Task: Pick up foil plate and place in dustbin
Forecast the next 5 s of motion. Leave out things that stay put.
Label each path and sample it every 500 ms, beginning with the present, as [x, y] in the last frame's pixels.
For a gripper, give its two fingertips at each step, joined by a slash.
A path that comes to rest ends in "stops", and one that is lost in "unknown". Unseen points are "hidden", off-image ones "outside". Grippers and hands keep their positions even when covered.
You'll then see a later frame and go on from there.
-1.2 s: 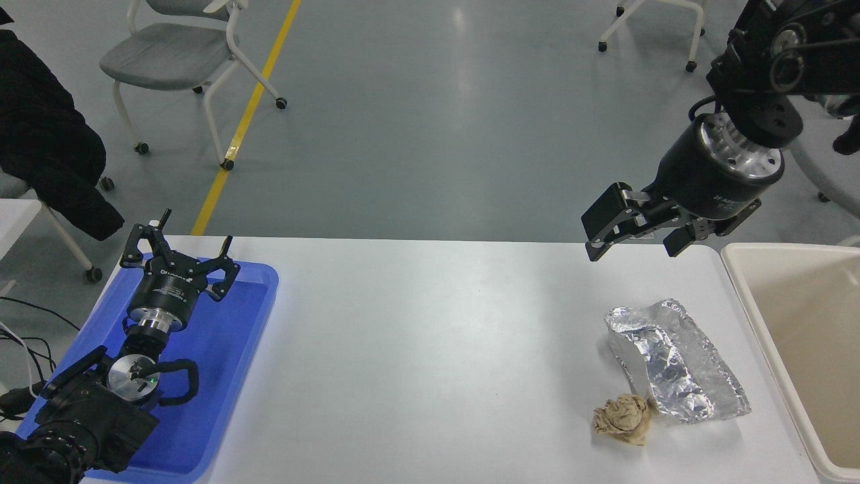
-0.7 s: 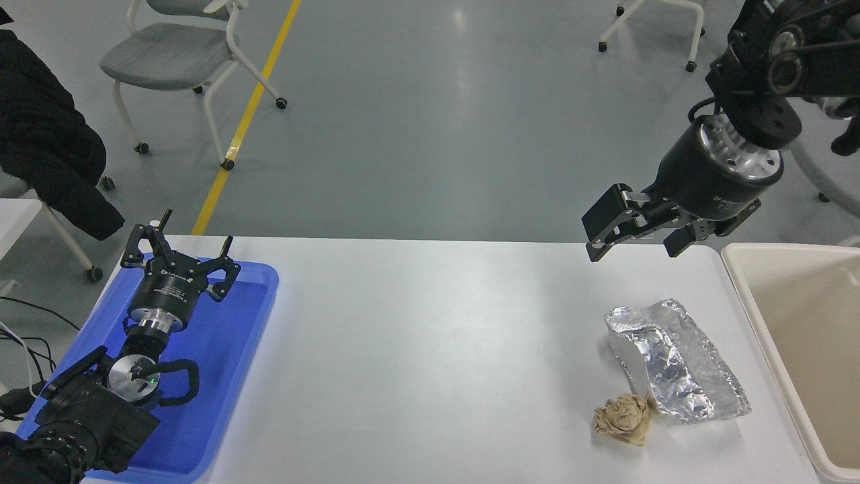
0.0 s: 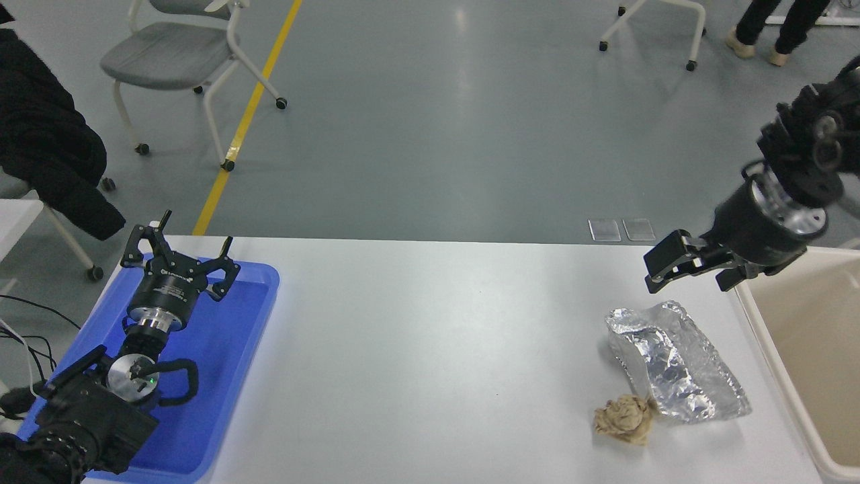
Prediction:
silver foil plate: [675, 362] [673, 361] [674, 362] [670, 359] [697, 324] [725, 276] [772, 237] [832, 222] [855, 282] [838, 346] hidden
robot's right gripper: [655, 286]/[722, 283] [700, 336]/[758, 332] [688, 367]/[732, 366] [697, 362]/[697, 362] [717, 342]/[717, 342] [766, 269]/[766, 269] [791, 223]/[791, 223] outside outside outside [846, 333]/outside

